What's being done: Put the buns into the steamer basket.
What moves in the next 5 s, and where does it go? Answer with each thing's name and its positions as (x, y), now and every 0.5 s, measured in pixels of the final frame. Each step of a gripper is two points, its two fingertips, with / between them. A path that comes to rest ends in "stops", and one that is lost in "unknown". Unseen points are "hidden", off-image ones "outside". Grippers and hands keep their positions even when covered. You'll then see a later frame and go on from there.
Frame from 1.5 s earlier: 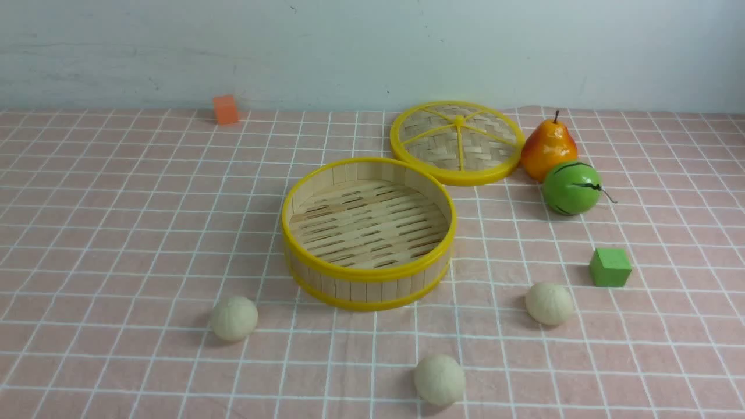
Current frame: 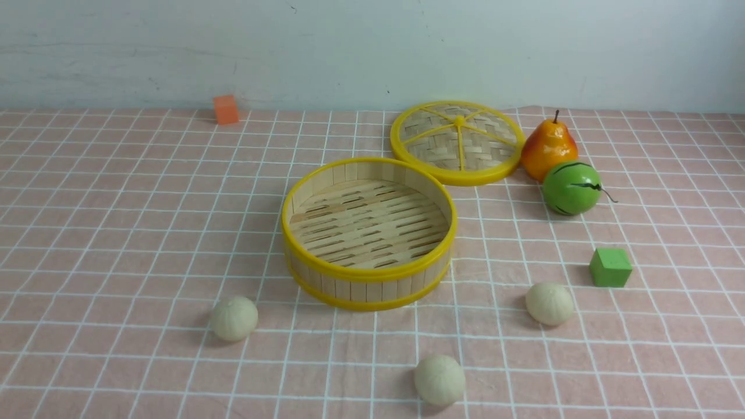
white bun: (234, 318) (234, 318) (234, 318) (234, 318) (234, 318) (234, 318) (235, 320) (261, 298) (292, 270) (324, 242) (331, 236)
robot's left gripper: outside outside outside/(30, 408) (3, 329)/(8, 325) (156, 319)/(156, 319) (207, 305)/(260, 315) (230, 317)/(264, 319) (270, 220)/(271, 220) (340, 223)/(349, 223) (312, 189)/(369, 186) outside
robot's right gripper: outside outside outside outside (672, 359)/(672, 358) (607, 397)/(608, 396) (615, 408)/(616, 406) (607, 403)/(608, 401) (598, 390)/(600, 388) (599, 361)/(610, 351) (483, 326)/(530, 287)

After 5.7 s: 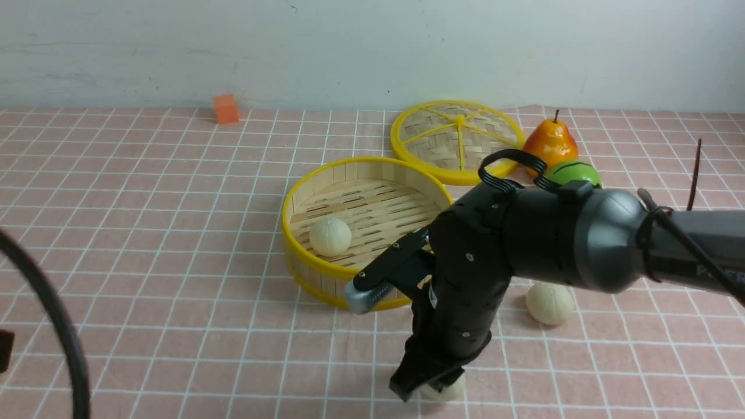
white bun: (440, 379) (383, 238) (387, 231) (391, 247) (390, 258) stops
white bun: (549, 303) (549, 303) (549, 303) (549, 303) (549, 303) (546, 306) (503, 274) (451, 235) (420, 211) stops
robot's left gripper: (8, 329)/(8, 329) outside outside outside outside outside outside outside outside outside outside
robot's right gripper: (425, 386)/(442, 367) (379, 225)/(382, 222) (376, 237)/(394, 224) (400, 163)/(452, 134) (535, 261)/(577, 243) (528, 306)/(560, 296) (453, 174)/(456, 173) (385, 209)/(425, 199) (462, 90)/(486, 83) (671, 81)/(671, 81) outside

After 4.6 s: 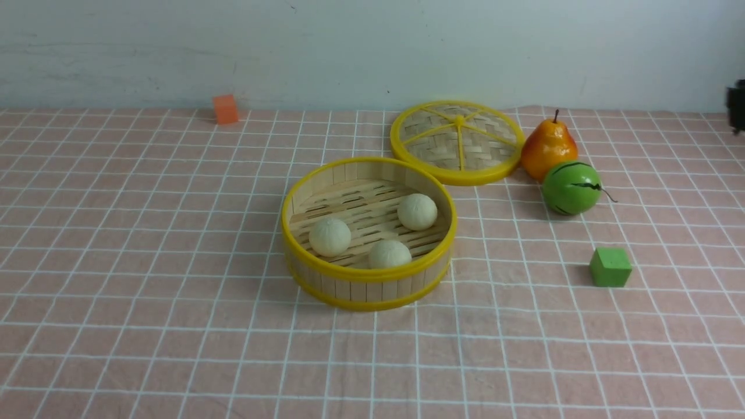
robot's right gripper: (734, 99)/(734, 99) outside outside outside outside outside stops

